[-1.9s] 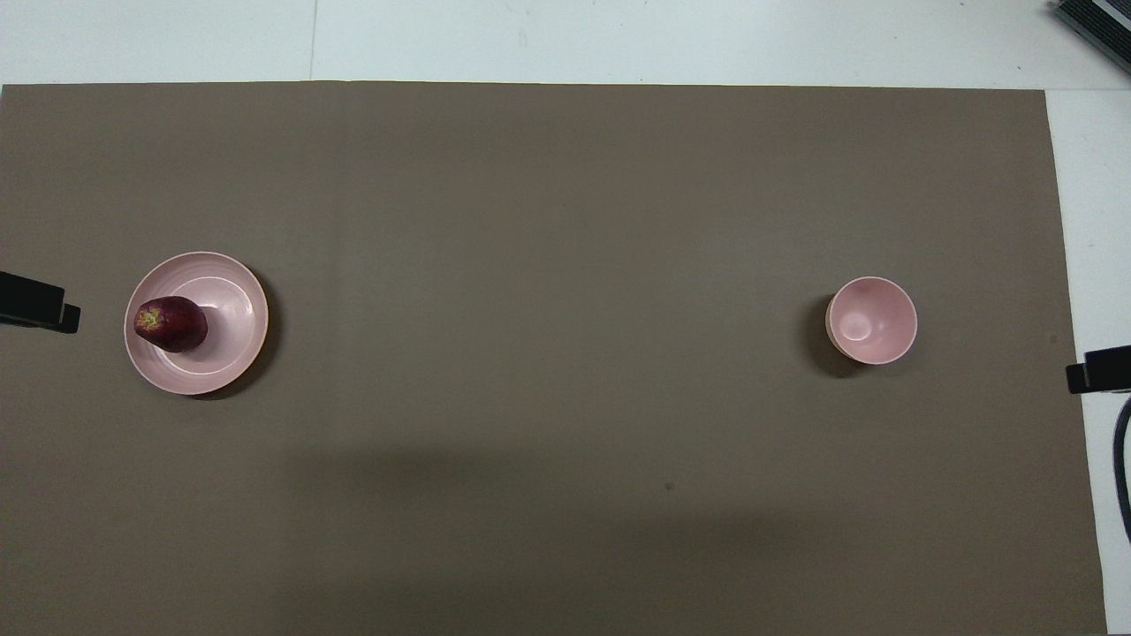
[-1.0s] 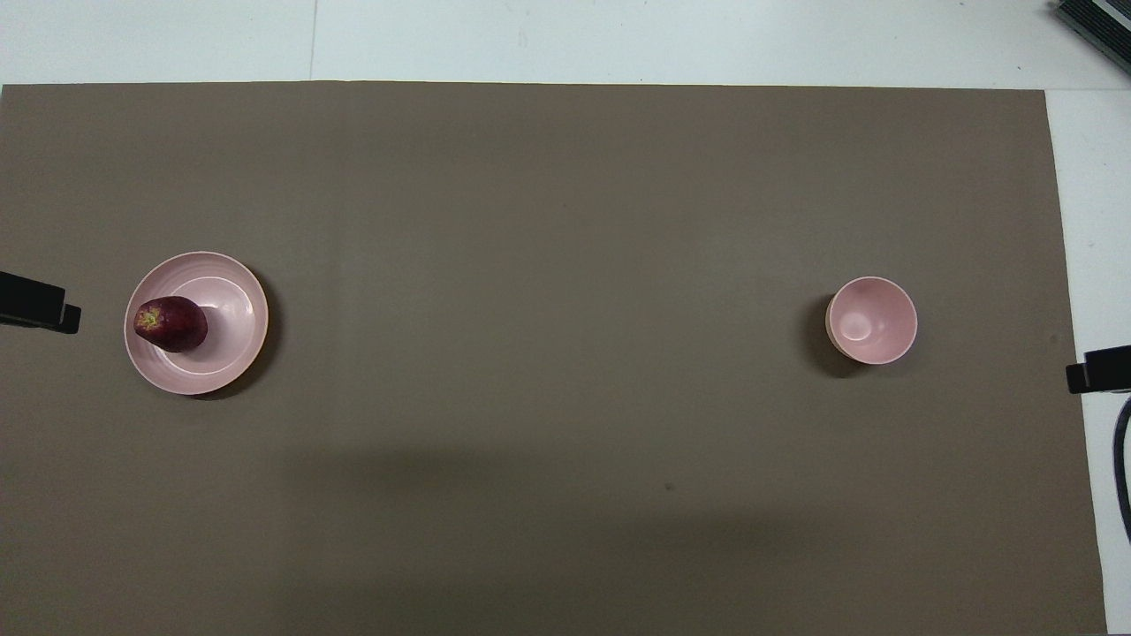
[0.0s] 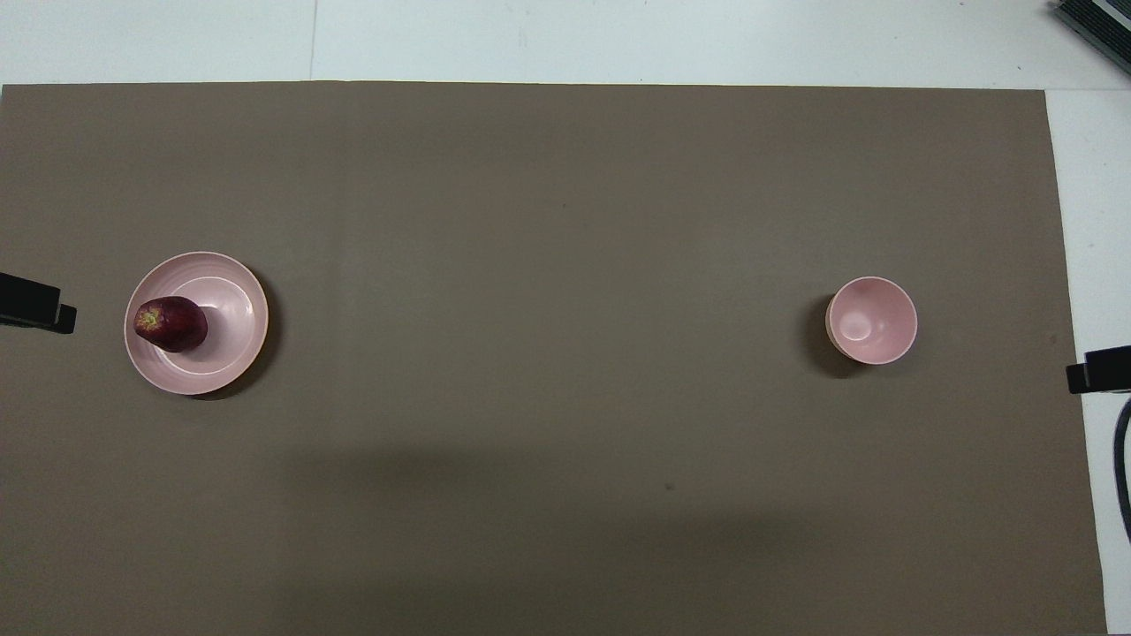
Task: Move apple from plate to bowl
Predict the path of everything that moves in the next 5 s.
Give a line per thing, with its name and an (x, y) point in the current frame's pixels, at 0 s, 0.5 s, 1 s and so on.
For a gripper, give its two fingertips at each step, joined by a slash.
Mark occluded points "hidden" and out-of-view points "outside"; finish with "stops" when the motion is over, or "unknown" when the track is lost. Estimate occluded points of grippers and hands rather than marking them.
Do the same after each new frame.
dark red apple: (171, 323) (171, 323) (171, 323) (171, 323) (171, 323) (171, 323) (173, 324) (191, 322) (257, 314) (357, 314) (504, 314)
robot's left gripper: (62, 318)/outside (79, 300)/outside (132, 295)/(43, 298) (137, 308)/(58, 306) (171, 304)/(101, 303) (178, 311)/(113, 313) (183, 313)/(136, 315) (200, 302)/(153, 303) (265, 300)/(224, 306) (405, 307)/(369, 318) (526, 303)/(489, 321)
robot's right gripper: outside/(1079, 379) outside/(1080, 379) outside/(1076, 381) outside/(1070, 372) outside/(1046, 354) (1113, 342)/(1012, 342) (1079, 343)/(981, 346) (1046, 354)/(954, 348) (974, 383)/(898, 345) (889, 404)/(831, 329) (814, 374)/(771, 281)

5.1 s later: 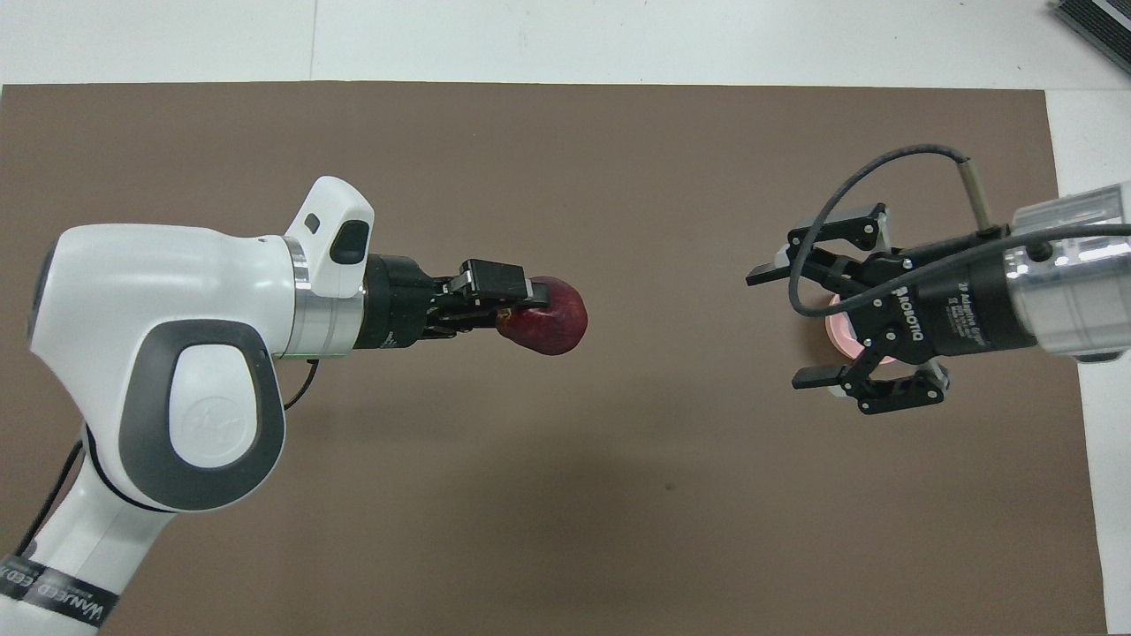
dark red apple: (543, 314) (559, 305) (611, 296) (643, 316) (643, 317) (651, 316) (673, 304) (758, 329) (821, 324) (857, 308) (872, 305)
robot's left gripper: (547, 290)/(508, 311) (575, 273)/(539, 300) (629, 286)/(590, 313) (645, 296)/(604, 321) (644, 295)/(603, 321) (648, 298)/(608, 324) (631, 303)/(567, 328) (501, 331)/(426, 332) (333, 298)/(251, 296) (199, 285)/(112, 276) (116, 284)/(18, 274)
robot's right gripper: (788, 374)/(746, 280) (732, 369)/(700, 273) (668, 358)/(643, 263) (641, 366)/(614, 271) (636, 362)/(614, 283) (641, 363)/(617, 287) (671, 346)/(648, 270) (779, 364)/(734, 305) (854, 320)/(793, 303) (884, 301)/(830, 302) (895, 306)/(844, 309)

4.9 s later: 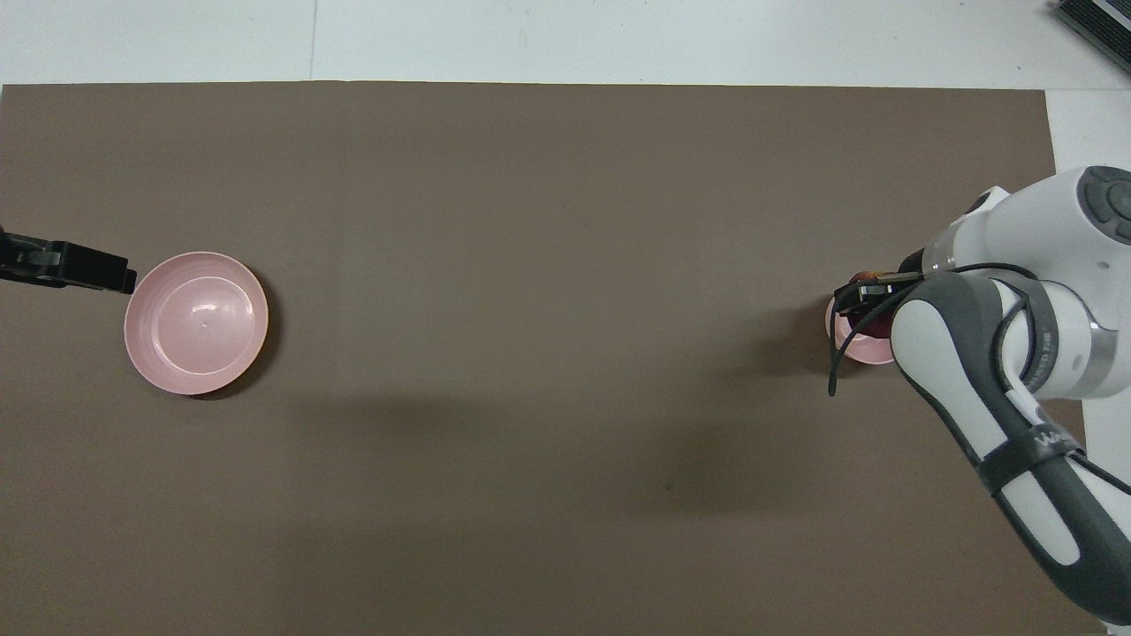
robot's left gripper: (124, 279)/(28, 270) (111, 286)/(11, 275) (104, 291)/(4, 281) stops
robot's right gripper: (894, 305)/(842, 307) (903, 312)/(854, 317) (900, 317)/(851, 322) (894, 320)/(845, 325) (891, 318)/(843, 323) (889, 320)/(842, 324) (897, 317)/(838, 322) (913, 300)/(850, 305) (982, 296)/(906, 296) (1058, 323)/(967, 317) outside/(1051, 324)

